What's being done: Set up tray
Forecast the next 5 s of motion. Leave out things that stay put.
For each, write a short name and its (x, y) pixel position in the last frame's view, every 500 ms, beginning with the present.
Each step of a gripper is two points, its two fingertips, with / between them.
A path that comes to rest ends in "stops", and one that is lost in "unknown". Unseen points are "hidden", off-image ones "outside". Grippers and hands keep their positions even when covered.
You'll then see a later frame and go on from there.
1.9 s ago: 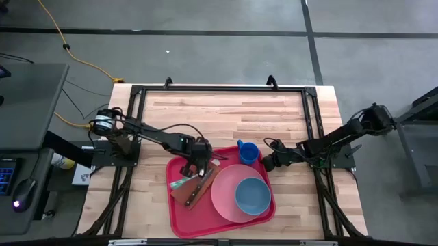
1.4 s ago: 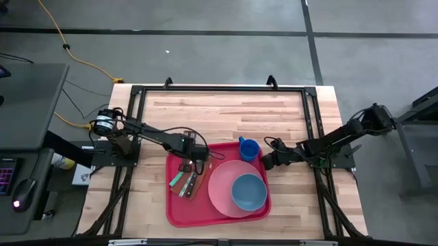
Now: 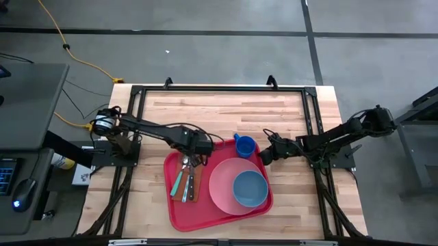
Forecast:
red tray: (218, 184) (218, 184) (220, 186) (221, 185) (230, 178) (236, 175) (238, 174) stops
pink plate: (237, 187) (238, 187) (239, 189) (240, 187) (250, 180) (257, 176) (259, 176) stops
light blue bowl: (250, 189) (250, 189) (252, 191) (254, 189) (263, 181) (270, 176) (272, 177) stops
blue cup: (245, 146) (246, 147) (248, 148) (249, 147) (256, 141) (262, 137) stops
brown napkin: (188, 177) (188, 177) (189, 178) (191, 176) (200, 171) (207, 168) (209, 167) stops
green-handled spoon: (179, 176) (180, 176) (182, 176) (183, 175) (192, 170) (198, 167) (200, 166) stops
pale blue-handled fork: (188, 179) (189, 179) (190, 180) (192, 178) (201, 173) (207, 170) (208, 169) stops
dark-handled knife: (192, 178) (193, 179) (194, 179) (196, 178) (204, 173) (211, 169) (212, 168) stops
robot's left gripper: (190, 145)/(191, 147) (205, 138)/(205, 140) (207, 140)/(207, 141) (207, 140)/(207, 142) (203, 140)/(203, 141) (203, 139)/(203, 140) (203, 138)/(203, 140) (203, 139)/(203, 141) (203, 139)/(203, 141) (198, 131)/(198, 133) (181, 123)/(181, 125)
robot's right gripper: (257, 154)/(258, 154) (258, 156)/(259, 156) (261, 159)/(264, 157) (264, 157)/(268, 155) (269, 146)/(273, 144) (270, 148)/(275, 146) (275, 150)/(279, 148) (277, 148)/(283, 145) (271, 136)/(276, 132) (253, 135)/(255, 128) (234, 154)/(234, 153)

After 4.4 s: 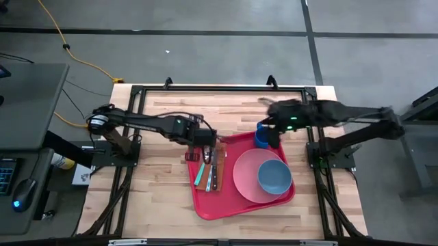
brown napkin: (211, 167) (211, 167) (211, 167) (211, 167) (211, 167) (211, 167) (211, 168) (212, 170) (214, 174) (220, 185) (221, 186)
green-handled spoon: (202, 165) (202, 165) (202, 165) (202, 165) (202, 165) (202, 165) (202, 166) (204, 169) (206, 173) (212, 185) (213, 186)
pale blue-handled fork: (211, 169) (211, 169) (211, 169) (211, 169) (211, 169) (211, 169) (211, 170) (212, 172) (214, 176) (220, 188) (222, 188)
dark-handled knife: (215, 168) (215, 168) (215, 168) (215, 168) (215, 168) (215, 168) (215, 169) (216, 171) (218, 175) (225, 187) (226, 187)
robot's left gripper: (201, 137)/(201, 139) (183, 117)/(184, 119) (188, 140)/(188, 142) (196, 146)/(196, 148) (200, 146)/(200, 148) stops
robot's right gripper: (258, 130)/(260, 124) (237, 153)/(237, 149) (223, 162)/(223, 162) (222, 178)/(222, 178) (219, 183)/(219, 183) (218, 186)/(218, 186) (218, 187)/(218, 187) (217, 189)/(217, 189) (221, 197)/(221, 197) (231, 208)/(231, 208) (228, 205)/(228, 205)

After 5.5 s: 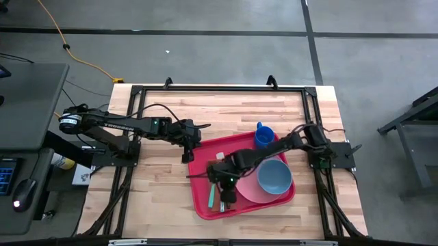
robot's right gripper: (224, 191)/(224, 191) (221, 175)/(221, 175) (231, 168)/(231, 168) (228, 171)/(228, 171) (225, 170)/(225, 170) (222, 169)/(222, 169) (223, 172)/(226, 167) (219, 171)/(224, 166) (222, 172)/(226, 167) stops

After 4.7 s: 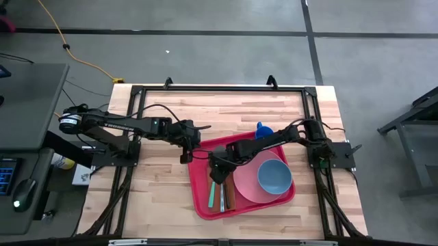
robot's left gripper: (200, 145)/(200, 147) (200, 145)/(200, 147) (200, 145)/(200, 147) (200, 145)/(200, 147) (200, 145)/(200, 147) (200, 145)/(200, 147) (200, 145)/(200, 147) (201, 145)/(201, 147) (200, 147)/(200, 148) (200, 150)/(201, 151) (205, 166)/(206, 167)
robot's right gripper: (221, 172)/(225, 168) (222, 171)/(223, 170) (222, 171)/(222, 171) (221, 172)/(221, 172) (222, 169)/(222, 169) (224, 168)/(224, 168) (221, 169)/(223, 166) (220, 163)/(222, 160) (224, 162)/(224, 162) (231, 173)/(231, 173) (242, 154)/(242, 154)

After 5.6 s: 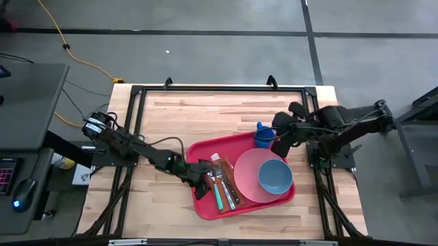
red tray: (241, 174) (241, 174) (241, 174) (241, 174) (241, 174) (241, 174) (240, 174) (235, 174) stops
pink plate: (261, 176) (261, 176) (261, 176) (261, 176) (261, 176) (261, 176) (261, 176) (255, 176) (251, 176) stops
light blue bowl: (275, 176) (275, 176) (275, 176) (275, 176) (275, 176) (275, 176) (274, 176) (268, 177) (265, 178) stops
brown napkin: (224, 185) (224, 185) (224, 185) (224, 185) (224, 185) (224, 185) (222, 185) (212, 182) (207, 181) stops
green-handled spoon: (216, 188) (216, 188) (216, 188) (216, 188) (216, 188) (215, 188) (213, 188) (203, 184) (197, 182) stops
pale blue-handled fork: (225, 188) (225, 188) (225, 188) (225, 188) (225, 188) (224, 188) (222, 187) (212, 184) (206, 183) stops
dark-handled knife: (229, 184) (229, 184) (229, 184) (229, 184) (228, 184) (227, 184) (226, 184) (217, 182) (211, 181) stops
robot's left gripper: (211, 186)/(211, 187) (213, 188)/(214, 189) (213, 188)/(213, 189) (213, 189)/(213, 190) (213, 187)/(214, 189) (210, 186)/(211, 187) (207, 185)/(208, 186) (202, 185)/(202, 186) (192, 178)/(192, 180) (198, 162)/(198, 164) (177, 127)/(177, 129)
robot's right gripper: (271, 129)/(271, 129) (273, 127)/(273, 127) (273, 128)/(273, 128) (273, 128)/(273, 128) (273, 128)/(273, 128) (273, 128)/(273, 128) (273, 128)/(273, 128) (273, 128)/(273, 128) (274, 128)/(274, 128) (275, 129)/(275, 129) (304, 112)/(304, 112)

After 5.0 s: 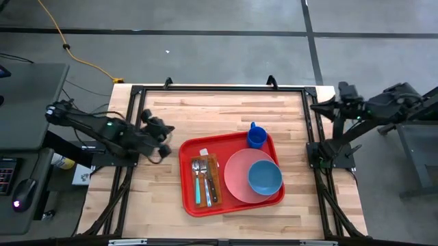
robot's left gripper: (177, 127)/(177, 129) (163, 130)/(164, 131) (167, 141)/(167, 142) (175, 142)/(175, 144) (176, 128)/(176, 129) (176, 125)/(176, 126) (176, 123)/(176, 125) (175, 122)/(176, 124) (169, 133)/(169, 135) (155, 145)/(155, 147) (172, 149)/(171, 151)
robot's right gripper: (304, 112)/(304, 112) (308, 104)/(308, 104) (295, 108)/(295, 108) (294, 107)/(294, 107) (286, 108)/(286, 108) (290, 111)/(290, 111) (285, 110)/(285, 110) (290, 118)/(290, 118) (290, 125)/(290, 125) (290, 122)/(290, 122) (290, 120)/(290, 120)

